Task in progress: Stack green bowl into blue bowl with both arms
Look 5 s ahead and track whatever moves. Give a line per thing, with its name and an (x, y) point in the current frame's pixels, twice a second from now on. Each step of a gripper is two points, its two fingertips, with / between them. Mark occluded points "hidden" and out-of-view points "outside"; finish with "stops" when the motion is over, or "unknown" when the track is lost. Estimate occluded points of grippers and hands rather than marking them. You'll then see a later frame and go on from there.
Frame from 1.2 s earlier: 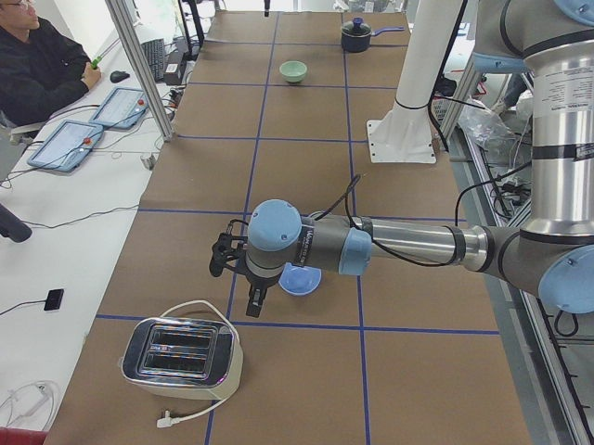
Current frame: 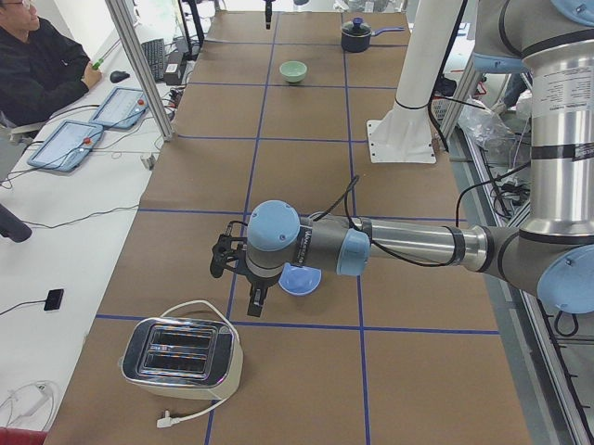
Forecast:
robot's left gripper: (255, 308)/(263, 273) (255, 301)/(262, 268) (261, 298)/(266, 267) (265, 300)/(269, 271) (271, 301)/(274, 274) (274, 298)/(277, 271) (281, 303)/(284, 275) (288, 309)/(291, 282) (291, 308)/(294, 284) (292, 302)/(293, 290) (292, 299)/(293, 293)
robot's right gripper: (268, 30)/(268, 22) (276, 44)/(276, 36) (283, 56)/(283, 49) (287, 60)/(287, 53) (291, 63)/(291, 56) (295, 66)/(294, 58) (297, 68)/(296, 60) (298, 69)/(297, 60) (298, 69)/(297, 61) (297, 69)/(297, 67) (297, 69)/(297, 68)

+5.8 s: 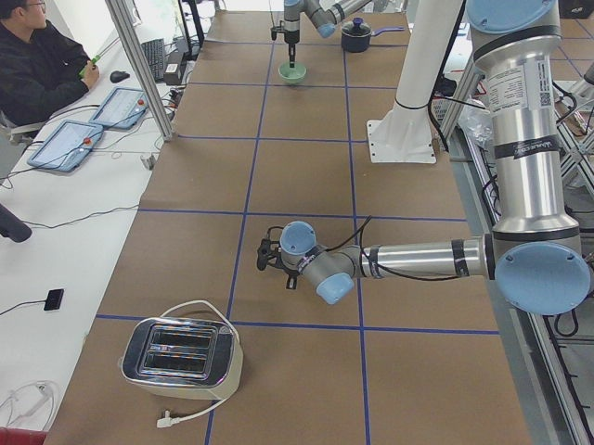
green bowl: (292, 73) (282, 74) (271, 75) (265, 77) (263, 80) (262, 83) (262, 83) (270, 93) (283, 109) (293, 122) (294, 123)
blue bowl: hidden hidden (278, 139) (281, 138) (285, 135) (290, 132) stops
robot's left gripper: (293, 276)/(293, 275) (274, 227)/(275, 226) (274, 173)/(274, 172) (287, 145)/(287, 144) (291, 145)/(291, 144) (293, 146)/(293, 145) (293, 146)/(293, 140) (281, 150)/(281, 131) (254, 183)/(258, 159) (240, 229)/(249, 200) (241, 248)/(250, 218)
robot's right gripper: (292, 69)/(292, 69) (283, 69)/(283, 69) (272, 72)/(273, 71) (269, 77)/(269, 76) (267, 79)/(267, 79) (266, 80)/(267, 79) (266, 80)/(267, 79) (273, 92)/(273, 91) (288, 112)/(289, 112) (296, 118)/(297, 118) (297, 119)/(298, 119)

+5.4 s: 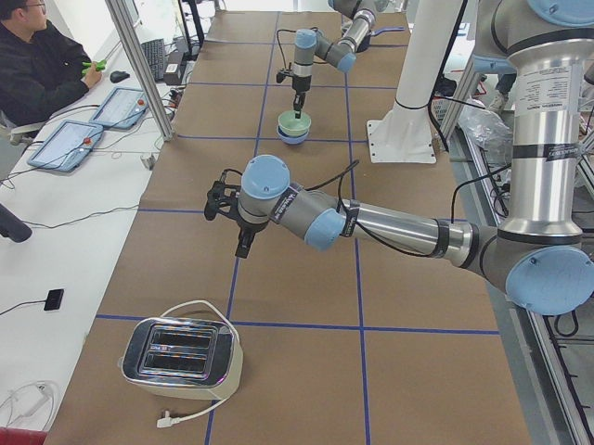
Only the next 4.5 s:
robot's left gripper: (242, 250)/(251, 220) (242, 250)/(252, 220) (244, 252)/(254, 221) (245, 252)/(255, 221) (246, 252)/(255, 222) (246, 253)/(255, 222) (246, 252)/(255, 222) (250, 255)/(259, 224) (251, 266)/(261, 235) (251, 282)/(261, 250)
robot's right gripper: (297, 119)/(297, 119) (295, 119)/(295, 118) (295, 119)/(295, 118) (293, 120)/(293, 120) (293, 121)/(293, 121) (292, 122)/(294, 118) (280, 112)/(286, 105) (258, 79)/(263, 73) (247, 50)/(249, 44) (247, 29)/(247, 22)

